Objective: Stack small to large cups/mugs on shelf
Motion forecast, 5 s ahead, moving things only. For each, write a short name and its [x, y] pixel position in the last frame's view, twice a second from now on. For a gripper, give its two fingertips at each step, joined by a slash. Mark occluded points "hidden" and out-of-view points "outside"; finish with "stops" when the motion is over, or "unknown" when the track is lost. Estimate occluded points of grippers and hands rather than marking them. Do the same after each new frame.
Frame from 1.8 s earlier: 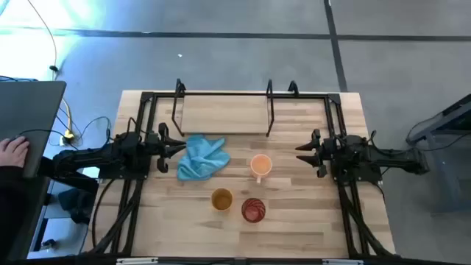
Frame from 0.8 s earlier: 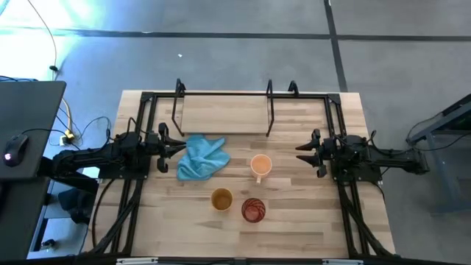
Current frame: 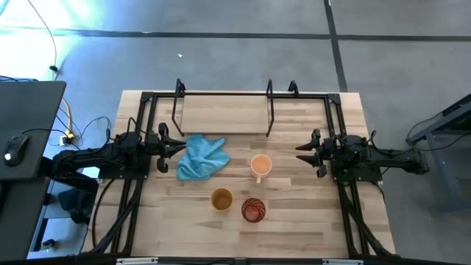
robot's left gripper: [186, 144]/[186, 146] [186, 144]/[186, 146] [186, 145]/[185, 147] [186, 143]/[185, 144] [186, 142]/[186, 143] [186, 147]/[186, 148] [182, 154]/[181, 155] [185, 170]/[184, 172] [205, 184]/[205, 186] [211, 186]/[211, 188] [215, 190]/[215, 192]
robot's right gripper: [296, 156]/[296, 150] [296, 156]/[296, 150] [296, 156]/[296, 150] [297, 155]/[296, 150] [297, 153]/[295, 152] [297, 153]/[296, 151] [296, 150]/[295, 149] [296, 146]/[296, 143] stops

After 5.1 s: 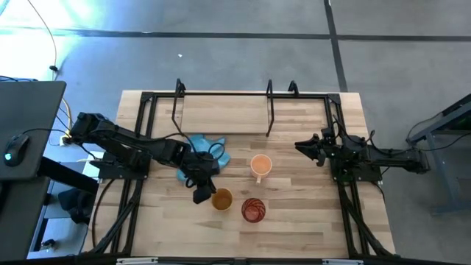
robot's left gripper: [215, 191]/[215, 193] [218, 183]/[219, 185] [230, 169]/[230, 171] [211, 168]/[211, 171] [211, 166]/[213, 181] [211, 180]/[212, 190] [216, 179]/[218, 189] [221, 182]/[223, 193] [223, 182]/[225, 191] [223, 184]/[224, 190] [219, 184]/[220, 190]

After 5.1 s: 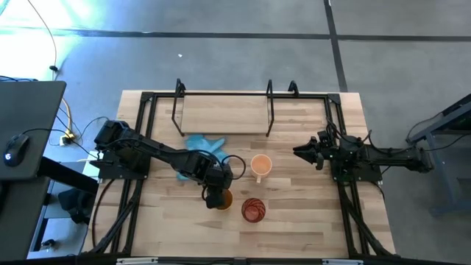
mustard yellow cup: [222, 199] [221, 197] [219, 185] [217, 160] [210, 127] [202, 107] [199, 104] [198, 105] [197, 106] [199, 107] [200, 110]
robot's left gripper: [219, 184]/[220, 190] [219, 186]/[220, 187] [216, 179]/[216, 179] [214, 148]/[214, 148] [207, 115]/[207, 115] [198, 95]/[198, 95] [192, 89]/[192, 89] [195, 92]/[195, 92] [194, 93]/[194, 93] [195, 92]/[195, 92] [196, 98]/[196, 98]
robot's right gripper: [294, 152]/[293, 150] [294, 152]/[293, 150] [294, 152]/[293, 150] [294, 152]/[293, 150] [294, 152]/[293, 149] [294, 146]/[294, 145] [295, 141]/[295, 140] stops

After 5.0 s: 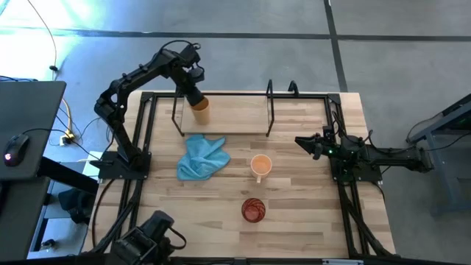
robot's left gripper: [196, 98]/[196, 98] [194, 96]/[194, 96] [193, 95]/[193, 95] [193, 96]/[193, 97] [193, 94]/[195, 96] [190, 90]/[194, 95] [194, 81]/[198, 87] [221, 118]/[222, 127] [235, 162]/[234, 171] [243, 187]/[244, 197] [245, 193]/[248, 202]
robot's right gripper: [295, 140]/[295, 138] [295, 140]/[295, 138] [295, 139]/[295, 137] [295, 139]/[295, 137] [295, 139]/[295, 138] [295, 139]/[295, 138] [295, 140]/[295, 138] [295, 140]/[295, 138] [294, 148]/[294, 146] [293, 153]/[293, 150] [293, 154]/[293, 151]

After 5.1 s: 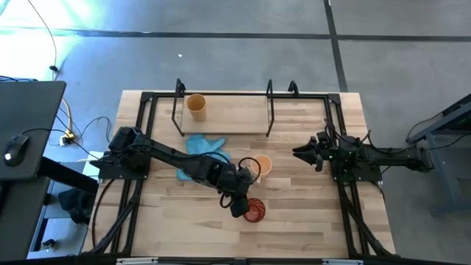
red translucent glass: [253, 211] [253, 211] [253, 211] [253, 211] [250, 211] [245, 194] [242, 163] [237, 138] [231, 119] [227, 105] [227, 106]
robot's left gripper: [245, 192]/[248, 201] [245, 194]/[248, 203] [247, 200]/[249, 206] [247, 200]/[249, 204] [247, 201]/[247, 201] [242, 184]/[242, 184] [239, 151]/[239, 151] [235, 121]/[235, 121] [226, 96]/[226, 96] [223, 94]/[223, 94] [223, 93]/[223, 93]
robot's right gripper: [293, 154]/[293, 151] [293, 154]/[293, 151] [293, 154]/[292, 151] [293, 155]/[292, 152] [293, 155]/[292, 152] [293, 155]/[292, 152] [293, 155]/[292, 152] [293, 155]/[292, 153] [293, 147]/[293, 145] [294, 142]/[294, 140] [294, 142]/[294, 140]

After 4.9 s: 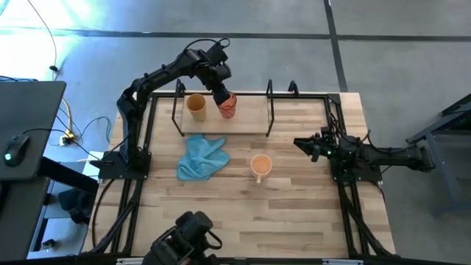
robot's left gripper: [223, 93]/[223, 93] [222, 94]/[222, 94] [221, 94]/[221, 94] [221, 98]/[221, 98] [223, 97]/[223, 97] [222, 98]/[222, 98] [221, 97]/[223, 100] [220, 92]/[223, 97] [216, 92]/[219, 98] [219, 118]/[221, 125] [219, 129]/[221, 136]
robot's right gripper: [294, 142]/[294, 140] [294, 142]/[294, 140] [294, 142]/[294, 140] [294, 142]/[294, 140] [294, 142]/[294, 140] [294, 142]/[294, 140] [294, 142]/[294, 140] [294, 142]/[294, 140] [293, 149]/[292, 147] [292, 164]/[291, 163] [292, 174]/[291, 171]

